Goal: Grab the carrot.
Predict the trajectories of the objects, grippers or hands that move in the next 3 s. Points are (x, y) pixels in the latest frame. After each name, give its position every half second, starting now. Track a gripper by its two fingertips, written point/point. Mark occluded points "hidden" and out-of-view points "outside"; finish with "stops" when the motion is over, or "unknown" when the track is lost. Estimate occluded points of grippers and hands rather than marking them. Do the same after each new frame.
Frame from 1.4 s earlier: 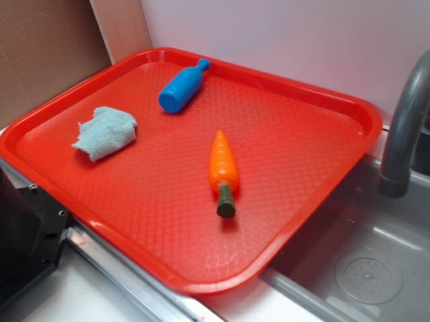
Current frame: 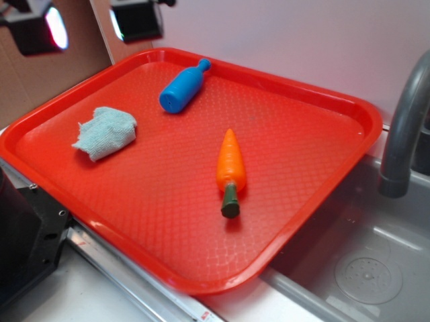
orange toy carrot: (231, 172) (231, 172) (231, 172) (209, 148) (171, 108) (133, 68) (111, 44)
robot's right gripper: (71, 56)/(146, 44) (170, 114)/(234, 105) (205, 168)/(264, 167) (229, 187)/(287, 189) (224, 186)/(268, 187) (162, 105)/(206, 112) (83, 30)/(122, 36)

